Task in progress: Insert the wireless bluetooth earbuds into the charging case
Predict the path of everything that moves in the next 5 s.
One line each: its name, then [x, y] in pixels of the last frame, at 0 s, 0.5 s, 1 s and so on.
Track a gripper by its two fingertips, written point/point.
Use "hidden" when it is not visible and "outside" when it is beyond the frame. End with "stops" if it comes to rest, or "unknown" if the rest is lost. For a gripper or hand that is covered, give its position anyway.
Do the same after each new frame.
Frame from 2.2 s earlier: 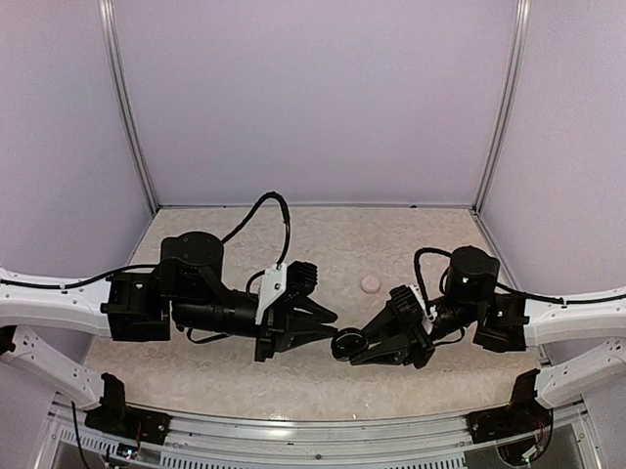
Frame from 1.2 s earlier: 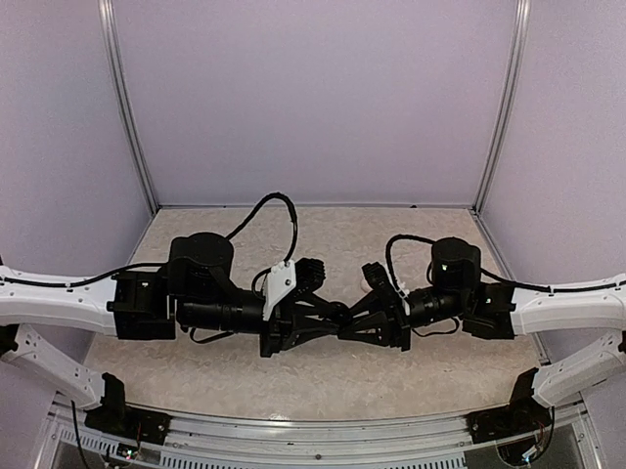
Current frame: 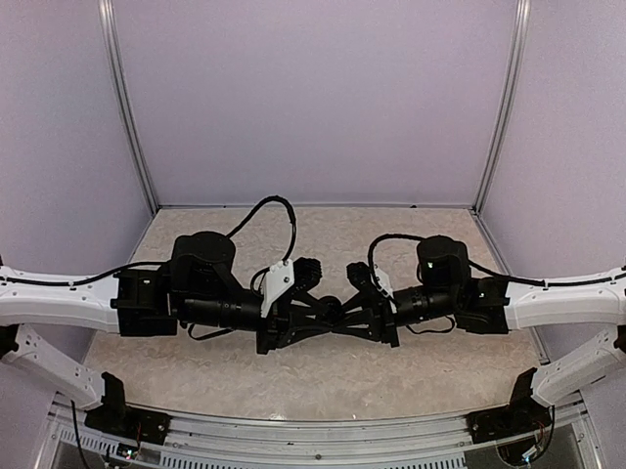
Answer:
black charging case: [329, 312] [327, 316] [327, 318] [328, 318] [330, 318] [332, 318] [333, 317] [335, 316] [335, 317] [334, 321] [333, 331]
black earbud: hidden hidden hidden hidden hidden [290, 307] [284, 326] [284, 347] [284, 346] [284, 346] hidden
robot's left gripper: [327, 311]/[330, 328] [331, 309]/[335, 326] [329, 311]/[333, 328] [332, 314]/[335, 324] [325, 302]/[327, 310] [297, 296]/[299, 302] [282, 325]/[285, 327] [275, 338]/[284, 341] [293, 301]/[301, 315] [314, 309]/[320, 328] [315, 330]/[317, 350]
robot's right gripper: [332, 328]/[331, 319] [330, 334]/[330, 324] [331, 333]/[331, 323] [333, 334]/[333, 325] [331, 336]/[332, 326] [333, 333]/[334, 324] [337, 330]/[338, 321] [339, 329]/[339, 320] [339, 331]/[339, 322] [336, 336]/[337, 326] [338, 350]/[337, 340]

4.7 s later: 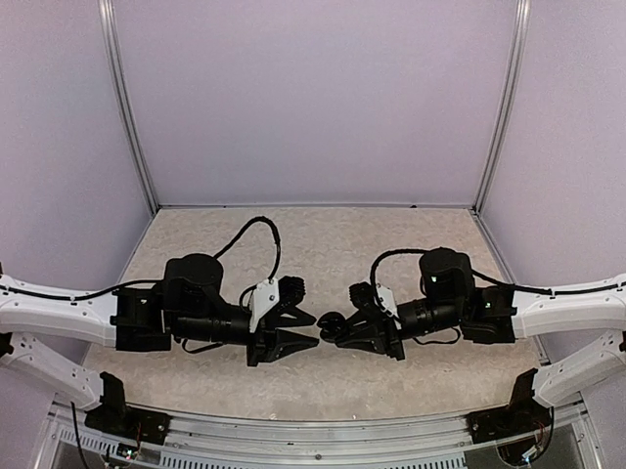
black charging case: [333, 327] [332, 335] [331, 337] [331, 341] [331, 343] [329, 348] [328, 348] [328, 346] [328, 346] hidden [330, 333]
robot's left gripper: [314, 322]/[317, 342] [319, 333]/[320, 353] [320, 334]/[321, 353] [322, 338]/[323, 354] [323, 343]/[324, 353] [313, 335]/[314, 344] [314, 335]/[314, 344] [320, 341]/[320, 350] [323, 343]/[324, 353] [326, 339]/[326, 360] [312, 299]/[318, 322]
robot's right gripper: [337, 343]/[336, 333] [337, 350]/[335, 340] [335, 353]/[334, 343] [336, 357]/[334, 347] [337, 361]/[335, 351] [334, 362]/[331, 353] [333, 363]/[331, 354] [333, 361]/[331, 352] [333, 361]/[331, 352] [332, 362]/[330, 353] [331, 351]/[330, 341]

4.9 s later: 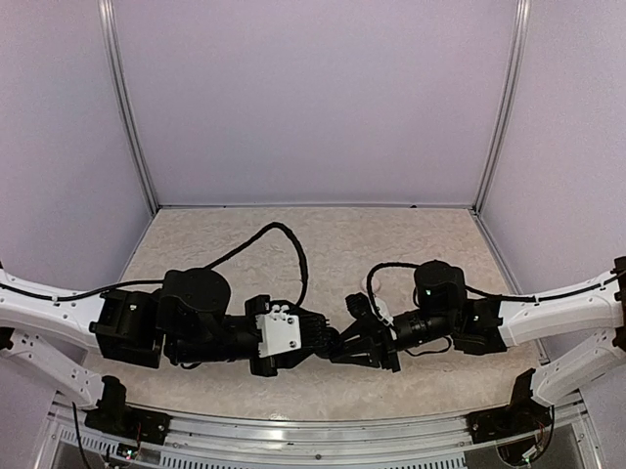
black charging case: [328, 343] [335, 304] [338, 297] [340, 296] [338, 304] [348, 303] [357, 302] [361, 297] [364, 297] stops
robot's left gripper: [320, 317]/[324, 345] [303, 276]/[312, 290] [330, 290]/[337, 297] [332, 291]/[336, 296] [338, 294]/[340, 297] [340, 311]/[341, 316] [277, 269]/[289, 278] [262, 319]/[279, 318] [273, 343]/[292, 343] [274, 343]/[292, 345] [272, 338]/[289, 341]
robot's right gripper: [331, 358]/[329, 349] [334, 321]/[336, 311] [336, 313]/[339, 304] [338, 313]/[341, 304] [338, 321]/[339, 311] [341, 331]/[341, 321] [358, 314]/[360, 306] [360, 312]/[362, 303] [363, 314]/[365, 305] stops

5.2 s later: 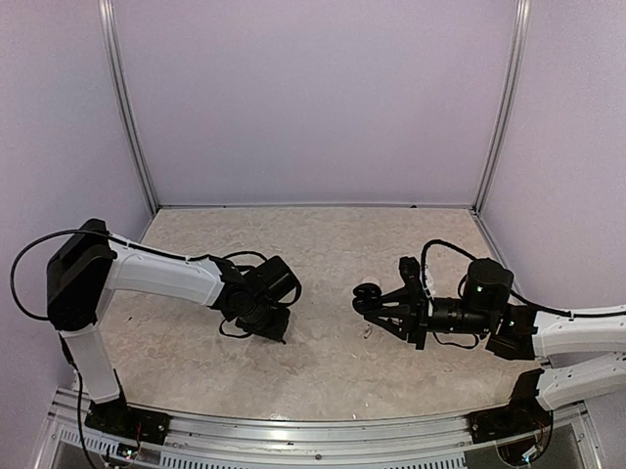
black charging case: [368, 299] [368, 300] [368, 300] [368, 300] [368, 300] [368, 301] [368, 301] [368, 301] [365, 297] [361, 292] [358, 286]
black earbud: [281, 339] [281, 339] [281, 339] hidden hidden [266, 340] [266, 340] [266, 341] [278, 316] [292, 286] [306, 255]
robot's left gripper: [267, 328]/[283, 333] [271, 325]/[288, 332] [264, 328]/[287, 335] [264, 332]/[280, 338] [260, 335]/[274, 341] [262, 328]/[273, 334] [262, 333]/[273, 338] [266, 334]/[272, 337] [268, 330]/[274, 333] [280, 283]/[286, 285] [305, 240]/[311, 243]
robot's right gripper: [366, 313]/[368, 305] [367, 315]/[369, 306] [367, 315]/[368, 306] [367, 315]/[368, 306] [367, 315]/[368, 306] [367, 315]/[369, 307] [367, 315]/[369, 307] [367, 316]/[369, 307] [367, 316]/[369, 307] [363, 314]/[365, 306] [357, 301]/[358, 293]

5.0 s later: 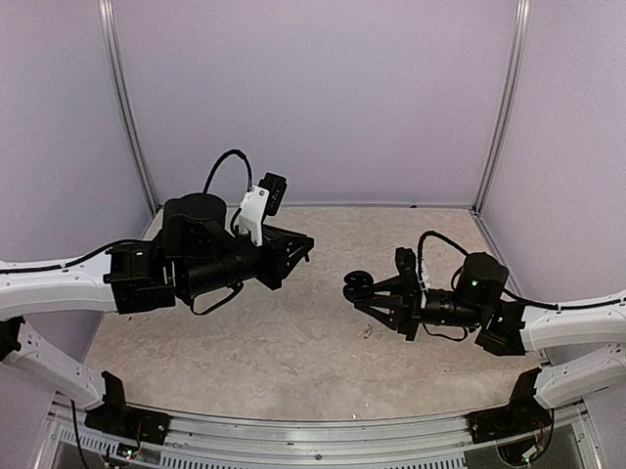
black earbud: [306, 255] [328, 266] [339, 271] hidden hidden hidden hidden hidden hidden hidden hidden
robot's left gripper: [305, 240]/[311, 243] [328, 246]/[334, 250] [339, 256]/[345, 260] [344, 259]/[350, 263] [346, 259]/[352, 263] [346, 259]/[352, 263] [346, 260]/[352, 265] [348, 260]/[354, 264] [348, 260]/[354, 263] [347, 260]/[353, 264] [346, 263]/[352, 268]
robot's right gripper: [357, 301]/[358, 293] [356, 297]/[358, 287] [350, 293]/[352, 284] [347, 293]/[349, 284] [347, 292]/[349, 284] [347, 293]/[349, 284] [347, 295]/[348, 286] [347, 292]/[349, 283] [347, 292]/[349, 283] [347, 295]/[349, 286] [349, 299]/[350, 290]

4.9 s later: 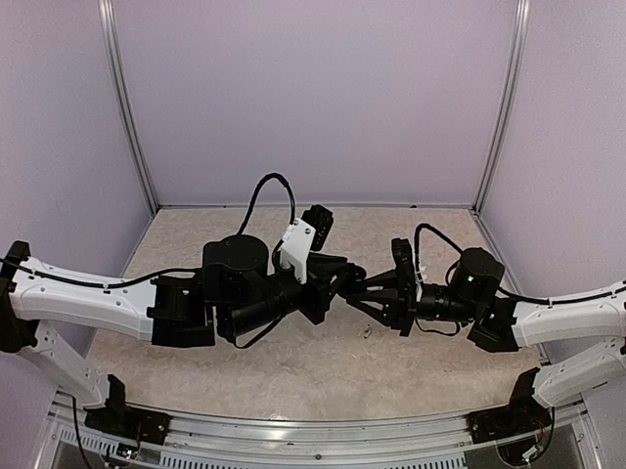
black charging case: [352, 281] [354, 282] [356, 281] [356, 281] [357, 280] [358, 280] [361, 275] [358, 291] [355, 301] [351, 310] [352, 311]
robot's left gripper: [345, 263]/[351, 267] [347, 264]/[353, 268] [351, 264]/[357, 267] [351, 264]/[357, 267] [352, 264]/[360, 269] [352, 263]/[364, 271] [342, 252]/[365, 268] [302, 227]/[319, 244] [327, 273]/[341, 302] [338, 290]/[351, 317] [342, 283]/[356, 306]
robot's right gripper: [348, 298]/[349, 289] [350, 299]/[350, 290] [351, 297]/[352, 288] [351, 295]/[353, 286] [353, 297]/[355, 289] [354, 297]/[355, 288] [357, 292]/[358, 283] [358, 302]/[359, 292] [354, 327]/[352, 317] stops

